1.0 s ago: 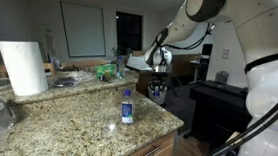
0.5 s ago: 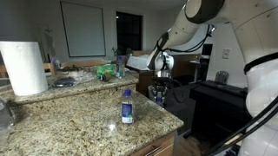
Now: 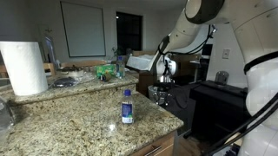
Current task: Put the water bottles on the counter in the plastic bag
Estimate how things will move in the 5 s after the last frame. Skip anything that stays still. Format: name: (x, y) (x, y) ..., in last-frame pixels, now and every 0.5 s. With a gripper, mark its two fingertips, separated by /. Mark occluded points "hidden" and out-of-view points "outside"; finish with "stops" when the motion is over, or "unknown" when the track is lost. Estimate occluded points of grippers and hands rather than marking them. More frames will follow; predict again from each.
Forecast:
water bottle with blue cap: (127, 108) (127, 108) (127, 108) (127, 108) (127, 108) (127, 108) (127, 108) (127, 108) (128, 108) (128, 106) (137, 90)
gripper: (165, 109)/(159, 108) (163, 96)/(152, 94) (152, 81)/(141, 80) (140, 76)/(128, 76) (128, 77)/(115, 78) (123, 84)/(110, 86) (130, 88)/(117, 92) (134, 92)/(122, 97) (133, 93)/(126, 96) (132, 93)/(127, 95) (143, 78)/(138, 79)

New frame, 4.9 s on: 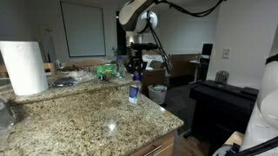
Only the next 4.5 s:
water bottle with blue cap: (135, 90) (153, 86) (162, 93) (167, 99) (166, 104) (162, 109) (160, 113) hidden hidden hidden
gripper: (140, 80)/(135, 81) (160, 76)/(155, 75) (170, 84)/(165, 83) (175, 92)/(170, 90) (173, 97)/(169, 96) (167, 103)/(162, 101) (166, 108)/(162, 106) (168, 106)/(159, 103) (163, 89)/(152, 87) (155, 76)/(143, 77)

